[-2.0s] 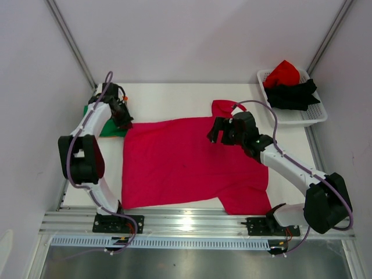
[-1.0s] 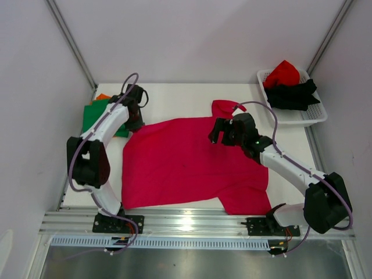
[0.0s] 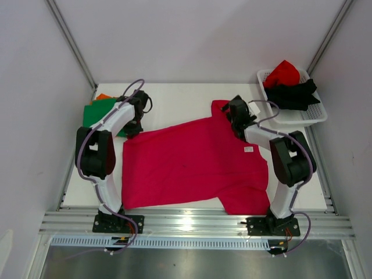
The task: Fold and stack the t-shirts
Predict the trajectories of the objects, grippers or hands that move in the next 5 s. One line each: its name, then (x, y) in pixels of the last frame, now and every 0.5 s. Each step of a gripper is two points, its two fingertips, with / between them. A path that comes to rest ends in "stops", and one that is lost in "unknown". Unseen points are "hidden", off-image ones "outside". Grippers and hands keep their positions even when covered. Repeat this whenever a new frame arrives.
robot's left gripper: (130, 138)/(130, 138) (130, 138)/(130, 138) (131, 140)/(131, 140) (131, 142)/(131, 142) (131, 145)/(131, 145) (131, 145)/(131, 145) (131, 146)/(131, 146) (130, 147)/(130, 147) (127, 144)/(127, 144) (133, 147)/(133, 147) (130, 148)/(130, 148)
robot's right gripper: (227, 106)/(237, 118) (229, 93)/(237, 106) (236, 104)/(243, 118) (246, 101)/(252, 116) (242, 97)/(246, 111) (241, 95)/(243, 110) (240, 98)/(240, 103) (239, 100)/(239, 100) (240, 99)/(240, 99) (235, 104)/(235, 104) (240, 114)/(240, 114)

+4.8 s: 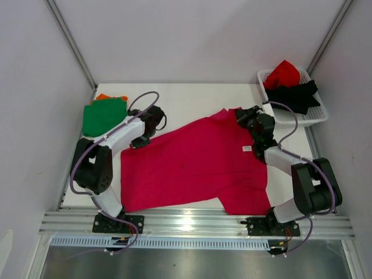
crimson t-shirt: (196, 165) (196, 169) (196, 171) (196, 172) (196, 174) stops
robot's left gripper: (134, 148)/(134, 148) (126, 149)/(126, 149) (124, 156)/(124, 156) (123, 159)/(123, 159) (129, 167)/(129, 167) (134, 168)/(134, 168) (124, 174)/(124, 174) (121, 178)/(122, 178) (115, 181)/(126, 177) (116, 179)/(127, 175) (121, 170)/(132, 165)
robot's right gripper: (236, 110)/(236, 110) (247, 117)/(247, 117) (248, 128)/(248, 128) (257, 136)/(257, 136) (255, 145)/(255, 145) (251, 152)/(251, 152) (253, 155)/(253, 155) (257, 157)/(257, 157) (254, 158)/(258, 162) (249, 156)/(254, 161) (225, 142)/(230, 144)

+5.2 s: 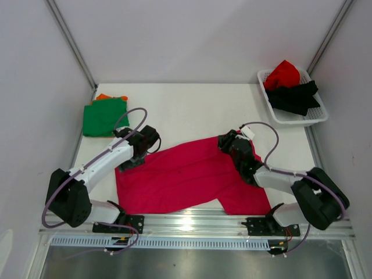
robot's right gripper: (219, 136)/(224, 137) (223, 122)/(227, 124) (225, 131)/(229, 134) (229, 133)/(232, 135) (227, 142)/(230, 143) (230, 152)/(233, 153) (227, 173)/(230, 174) (217, 148)/(220, 149) (225, 145)/(227, 146) (222, 159)/(224, 160) (225, 158)/(228, 159)

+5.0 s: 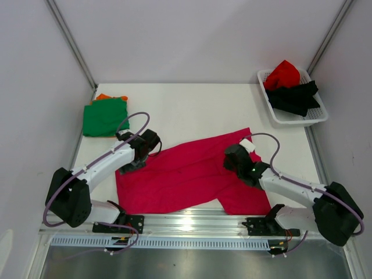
crimson t-shirt: (196, 176) (196, 176) (200, 168) (202, 167) (203, 167) (205, 166) (206, 166) stops
robot's left gripper: (121, 172)/(133, 167) (119, 172)/(131, 168) (116, 172)/(129, 168) (115, 172)/(127, 168) (115, 172)/(128, 168) (114, 172)/(127, 168) (115, 172)/(127, 167) (112, 164)/(125, 155) (106, 162)/(120, 151) (100, 165)/(115, 153) (129, 160)/(145, 154)
robot's right gripper: (225, 159)/(228, 160) (215, 147)/(218, 147) (216, 135)/(218, 136) (234, 131)/(235, 132) (233, 132)/(234, 133) (244, 134)/(245, 134) (240, 131)/(242, 132) (205, 120)/(208, 121) (155, 151)/(158, 153) (143, 159)/(148, 163) (173, 147)/(179, 150)

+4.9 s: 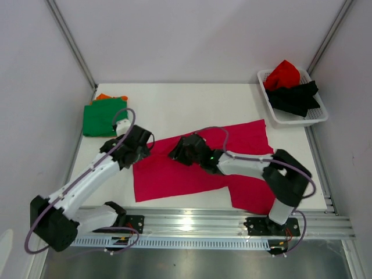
robot's left gripper: (126, 159)/(142, 152) (138, 163)/(152, 158) (143, 172)/(150, 159) (148, 161)/(149, 146) (146, 158)/(146, 158) (146, 157)/(146, 157) (156, 153)/(156, 153) (149, 154)/(149, 154) (146, 153)/(146, 153) (144, 155)/(144, 155) (141, 154)/(141, 154)
robot's right gripper: (169, 154)/(175, 157) (210, 131)/(217, 134) (220, 138)/(227, 141) (219, 143)/(226, 145) (217, 146)/(224, 149) (218, 145)/(225, 148) (219, 145)/(226, 148) (230, 148)/(235, 153) (244, 159)/(247, 167) stops

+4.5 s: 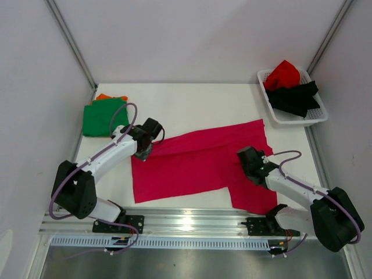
robot's right gripper: (245, 158)/(248, 165) (246, 158)/(249, 165) (245, 155)/(248, 162) (245, 151)/(248, 158) (246, 156)/(249, 163) (245, 157)/(246, 159) (244, 157)/(244, 157) (245, 155)/(245, 155) (251, 154)/(251, 154) stops

